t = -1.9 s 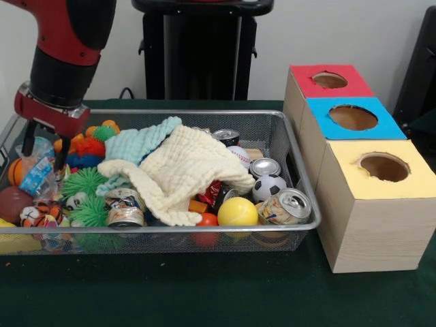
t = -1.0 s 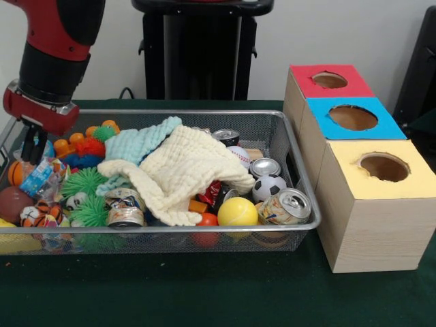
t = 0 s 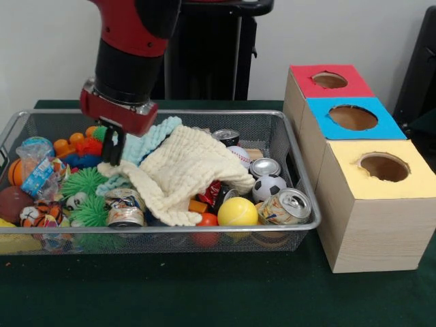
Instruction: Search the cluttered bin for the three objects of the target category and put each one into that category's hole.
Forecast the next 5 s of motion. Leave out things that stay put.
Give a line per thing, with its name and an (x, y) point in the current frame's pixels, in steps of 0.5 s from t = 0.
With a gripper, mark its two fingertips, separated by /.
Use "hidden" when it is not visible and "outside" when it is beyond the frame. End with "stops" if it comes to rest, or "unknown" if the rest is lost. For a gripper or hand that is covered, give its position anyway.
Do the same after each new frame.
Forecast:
robot gripper: (106, 160)/(114, 164) (70, 162)/(84, 171) (25, 152)/(51, 168) (23, 152)/(50, 168) (15, 149)/(36, 164) (1, 143)/(3, 159) (0, 147)/(11, 163) (1, 153)/(29, 168) (3, 153)/(31, 168) (6, 162)/(35, 177) (34, 176)/(63, 190)

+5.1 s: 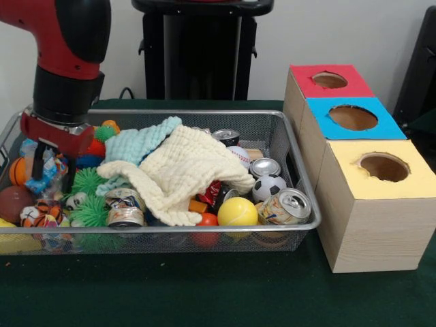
crushed plastic bottle with blue label: (44, 173) (49, 171) (46, 165) (46, 160) (52, 157) (57, 152) (59, 150) (61, 147) stops
robot gripper: (37, 178)/(66, 191) (42, 172)/(72, 185) (37, 163)/(66, 176) (38, 152)/(67, 166) (51, 150)/(80, 163) (70, 142)/(98, 155) (75, 131)/(102, 144) (60, 117)/(85, 131) (49, 112)/(75, 126) (39, 110)/(65, 124) (36, 125)/(63, 139)

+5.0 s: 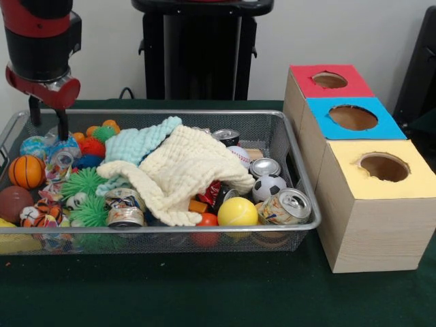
crushed plastic bottle with blue label: (62, 146) (61, 147) (62, 150) (63, 151) (64, 151) hidden hidden hidden hidden (81, 134) (79, 132)
crumpled multicolored paper napkin: (57, 177) (57, 177) (57, 177) (57, 177) (55, 178) (55, 180) (58, 184) (58, 185) (61, 179) (66, 156) (64, 125)
robot gripper: (36, 125)/(63, 139) (45, 145)/(73, 160) (47, 158)/(74, 172) (44, 167)/(71, 182) (35, 178)/(63, 192) (41, 185)/(68, 198) (46, 190)/(71, 201) (54, 190)/(63, 195) (56, 184)/(64, 188) (55, 159)/(64, 163) (51, 130)/(60, 134)

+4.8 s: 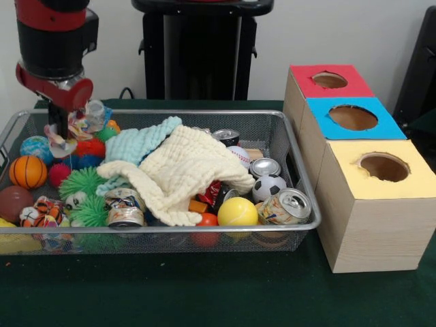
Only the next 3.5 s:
crushed plastic bottle with blue label: (90, 118) (63, 153) (54, 167) stops
crumpled multicolored paper napkin: (67, 131) (61, 117) (74, 93) (81, 66) (79, 41) (102, 38) (135, 39) (155, 39)
robot gripper: (54, 135)/(63, 139) (47, 122)/(55, 126) (59, 97)/(68, 102) (64, 69)/(75, 75) (59, 47)/(72, 54) (81, 44)/(95, 51) (115, 45)/(129, 52) (135, 45)/(149, 53)

